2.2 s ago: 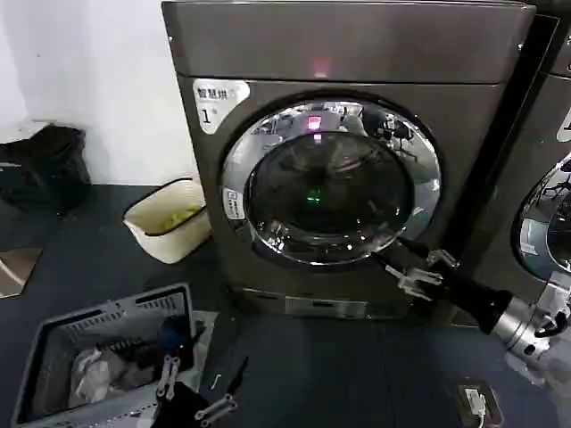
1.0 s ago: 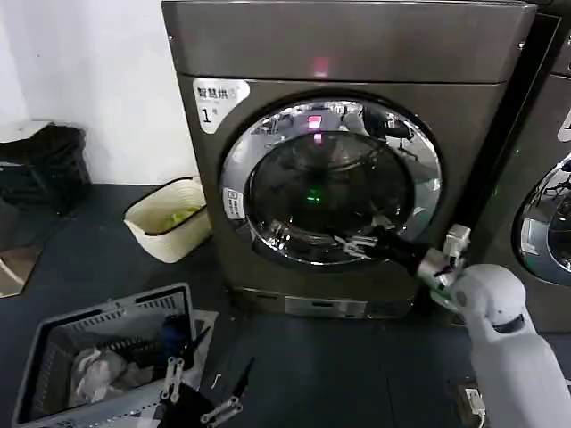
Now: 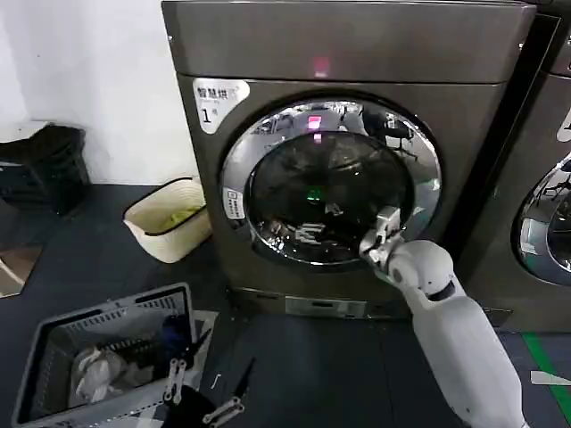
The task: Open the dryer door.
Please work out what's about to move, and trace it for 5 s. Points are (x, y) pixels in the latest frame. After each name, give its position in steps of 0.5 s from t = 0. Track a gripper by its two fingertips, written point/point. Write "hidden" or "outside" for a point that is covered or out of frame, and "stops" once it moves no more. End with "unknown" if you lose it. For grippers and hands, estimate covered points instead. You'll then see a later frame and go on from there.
round chrome-rimmed dryer door: (331, 183) (331, 183) (331, 183) (331, 183) (331, 183) (331, 183) (331, 183) (330, 185) (328, 195) (327, 210) (329, 222)
left gripper: (211, 329)/(255, 358) (212, 328)/(255, 357) (212, 327)/(255, 357) (211, 327)/(254, 355) (211, 326)/(254, 354) (210, 327)/(254, 355) (209, 328)/(252, 356) (206, 327)/(249, 354) (186, 319)/(231, 342) (154, 297)/(201, 316) (151, 269)/(194, 291)
right gripper: (277, 222)/(304, 203) (264, 222)/(290, 202) (250, 221)/(275, 200) (236, 219)/(261, 199) (226, 218)/(251, 199) (222, 219)/(247, 200) (220, 223)/(244, 203) (219, 231)/(243, 207) (220, 252)/(241, 218) (226, 285)/(241, 238) (239, 317)/(250, 255)

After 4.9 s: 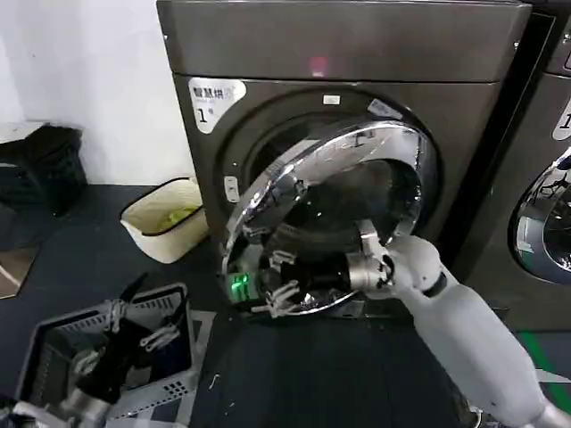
round chrome-rimmed dryer door: (327, 219) (336, 234) (345, 243) (346, 245) (360, 256) (393, 282) (455, 298) (501, 292) (521, 282) (532, 268) (534, 265)
left gripper: (147, 271)/(191, 293) (166, 261)/(206, 282) (190, 257)/(229, 282) (216, 253)/(253, 288) (265, 255)/(294, 299) (319, 264)/(352, 302) (378, 265)/(409, 310) (426, 267)/(451, 311) (454, 259)/(479, 297) (462, 265)/(485, 304) (369, 280)/(396, 313)
right gripper: (236, 310)/(247, 252) (254, 340)/(264, 266) (287, 345)/(294, 269) (342, 315)/(349, 261) (417, 325)/(433, 272) (539, 348)/(534, 302) outside outside outside outside outside

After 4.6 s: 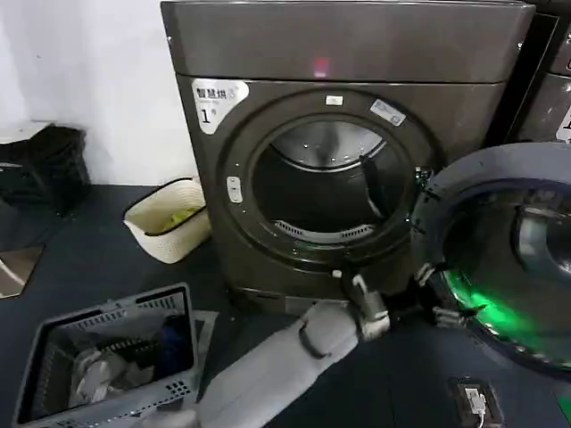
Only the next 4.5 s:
left gripper: (464, 266)/(486, 306) (345, 284)/(374, 315) (226, 301)/(261, 325) (130, 317)/(169, 333) (126, 321)/(159, 336) (122, 326)/(149, 339) (115, 328)/(139, 339) (108, 326)/(131, 337) (114, 320)/(138, 332) (125, 314)/(150, 325)

